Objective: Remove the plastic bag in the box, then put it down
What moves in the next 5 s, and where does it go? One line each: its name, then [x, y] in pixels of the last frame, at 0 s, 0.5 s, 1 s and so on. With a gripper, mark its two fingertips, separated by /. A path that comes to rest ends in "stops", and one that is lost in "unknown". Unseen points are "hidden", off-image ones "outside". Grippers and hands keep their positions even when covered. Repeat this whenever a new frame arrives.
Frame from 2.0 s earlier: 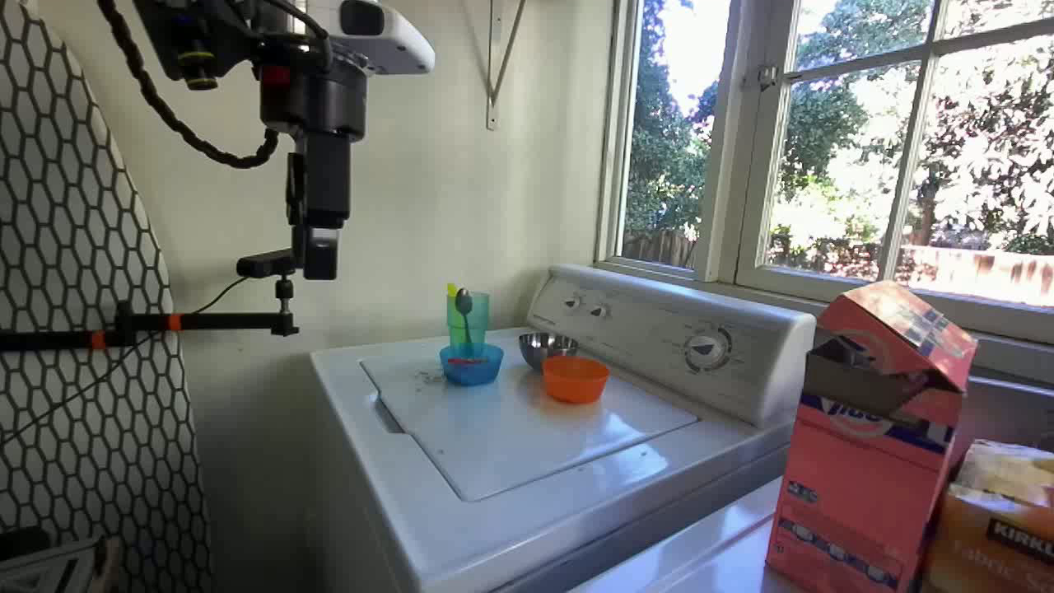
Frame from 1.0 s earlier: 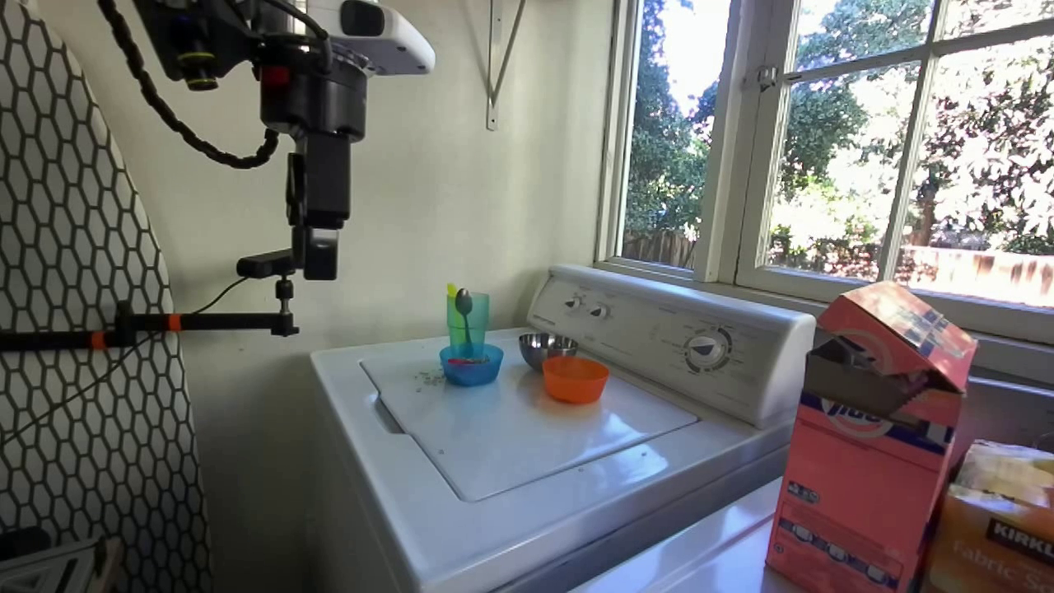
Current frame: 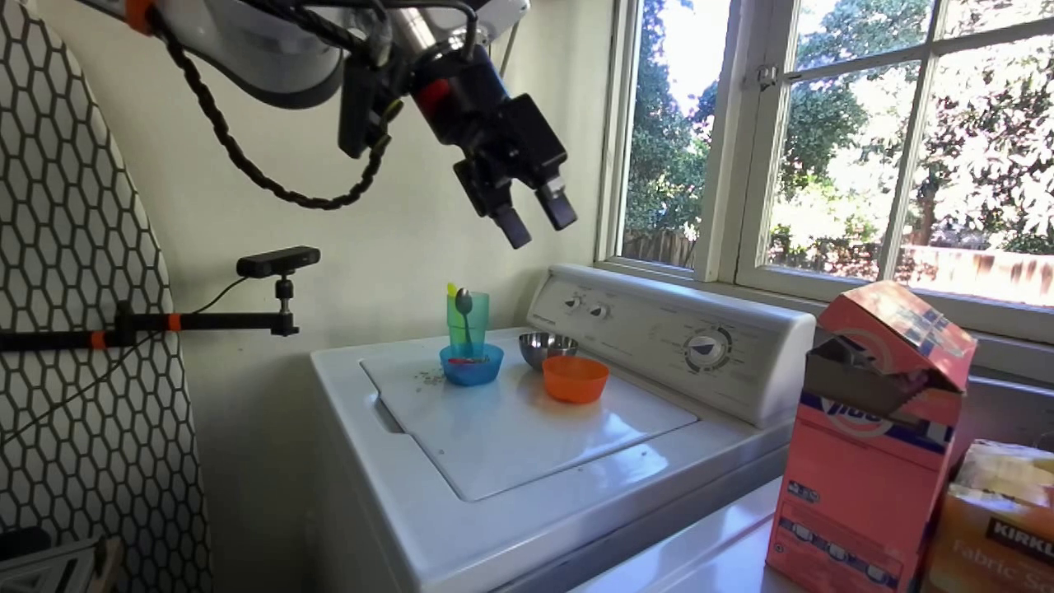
gripper: [565, 226]/[523, 246] [668, 240]/[618, 267] [693, 207]/[642, 244] [807, 189]/[747, 247] [807, 261]/[756, 305] [825, 255]/[774, 300] [862, 273]/[810, 313] [940, 246]/[881, 295] [993, 200]/[934, 262] [1022, 216]/[981, 292] [993, 269]/[972, 341]

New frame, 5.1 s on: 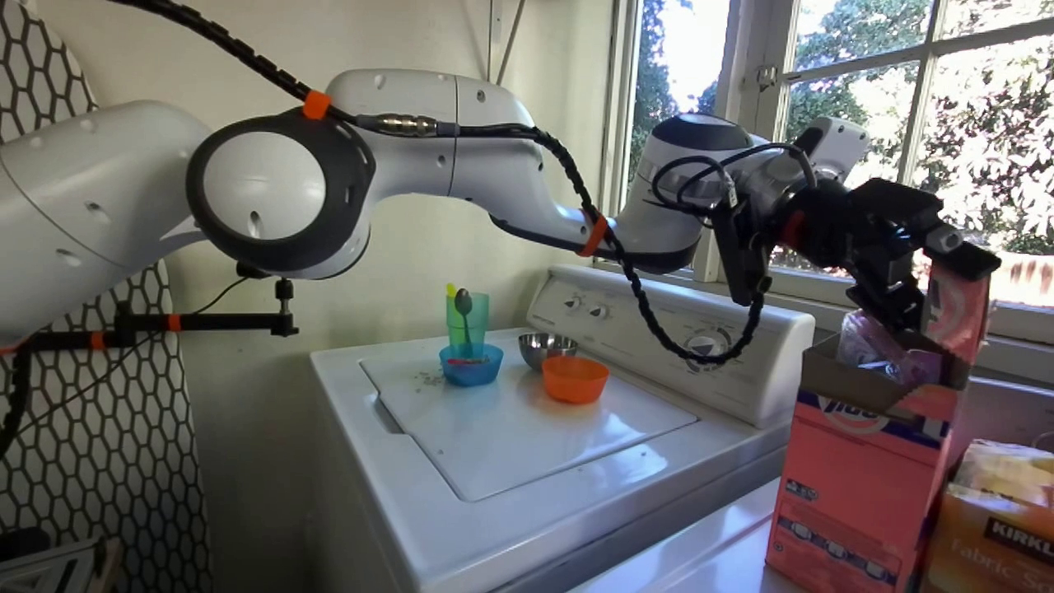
gripper: [994, 266]/[973, 337] outside/[1048, 246] outside/[1019, 266] outside/[939, 263] outside/[916, 299] [966, 313]/[837, 326] [964, 348]/[834, 347] [941, 352]/[820, 351] [930, 381]/[820, 371] [884, 389]/[844, 382] [868, 366]/[867, 366]

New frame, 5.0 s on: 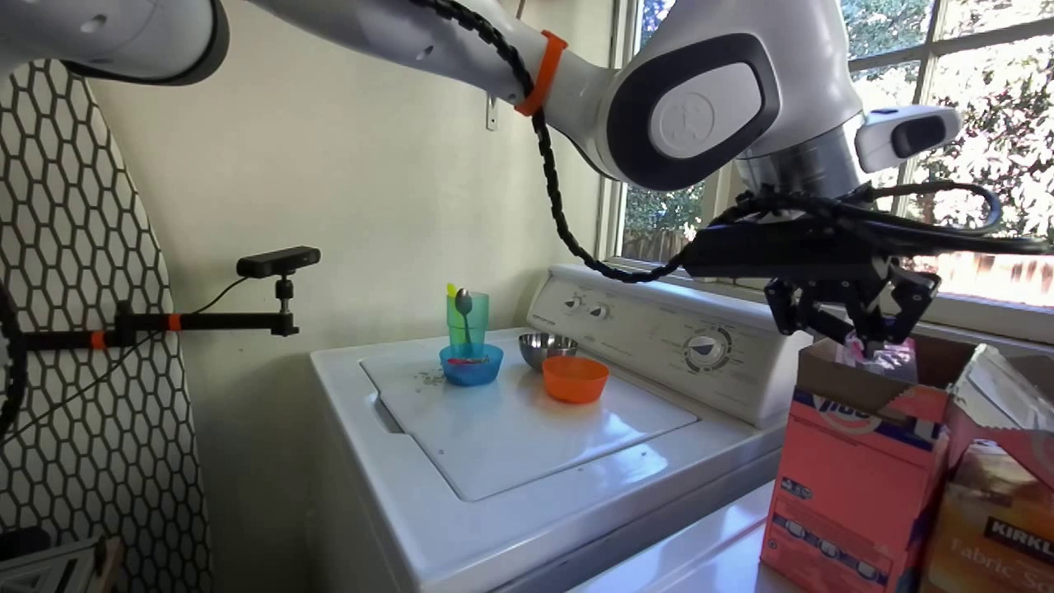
clear plastic zip bag with powder and blue scoop: [860, 435] [869, 419] [881, 395] [896, 343] [912, 286] [928, 228] [926, 172] [871, 132] [848, 140] [826, 147] [800, 156]
gripper: [868, 366]/[867, 366] [885, 321]/[885, 321] [905, 285]/[905, 285] [935, 220]/[935, 220] [960, 154]/[960, 154] [976, 89]/[976, 89] [970, 28]/[970, 28] outside outside [834, 16]/[834, 16] [834, 20]/[834, 20]

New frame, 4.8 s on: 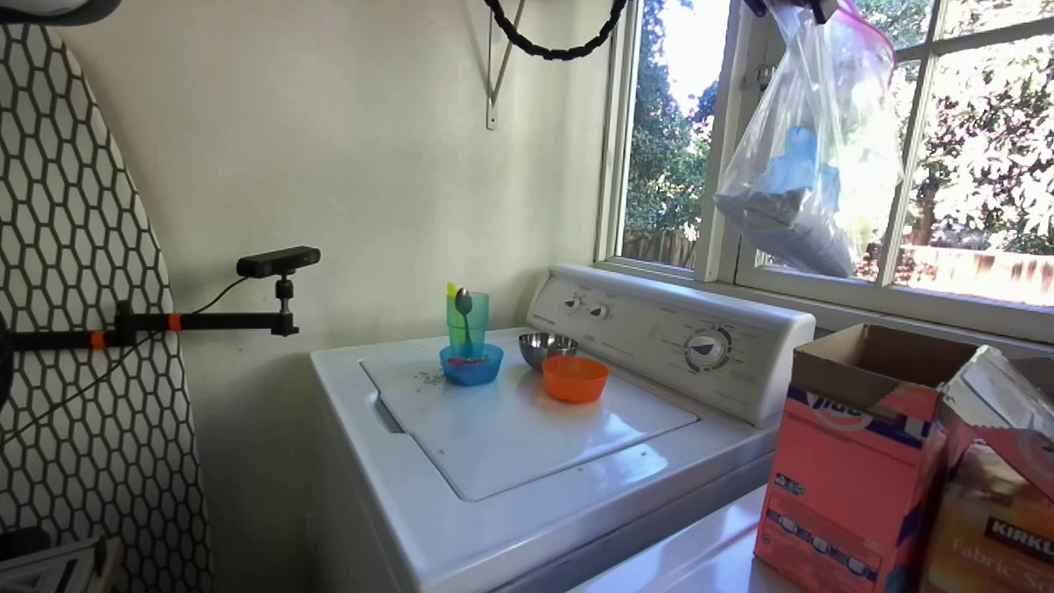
clear plastic zip bag with powder and blue scoop: [812, 152] [782, 165] [737, 201] [673, 254] [653, 282] [633, 311] [627, 324] [625, 334] [616, 343] [606, 361] [621, 344]
gripper: [835, 17]/[834, 17] [818, 40]/[818, 40] [768, 86]/[768, 86] [685, 174]/[685, 174] [650, 233]/[650, 233] [645, 232]/[645, 232] [644, 243]/[644, 243] [640, 251]/[640, 251] [628, 264]/[628, 264] [625, 303]/[625, 303] [639, 260]/[638, 259]

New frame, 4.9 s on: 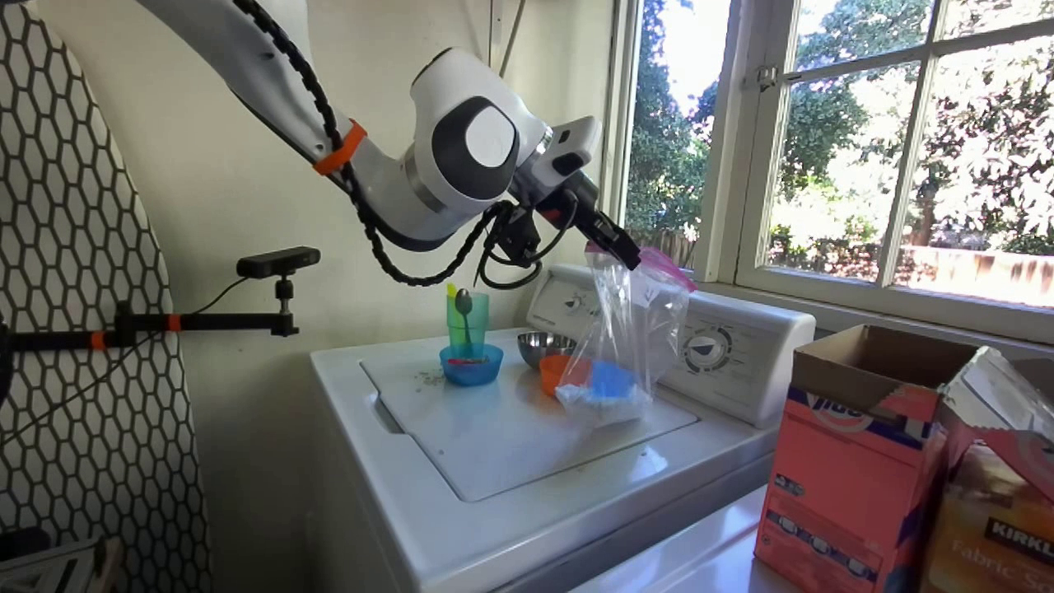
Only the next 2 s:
clear plastic zip bag with powder and blue scoop: [622, 341] [608, 363] [593, 382] [595, 385] [598, 374]
gripper: [637, 267]/[636, 267] [628, 271]/[628, 271] [589, 321]/[589, 321] [597, 318]/[592, 314] [591, 241]/[568, 230]

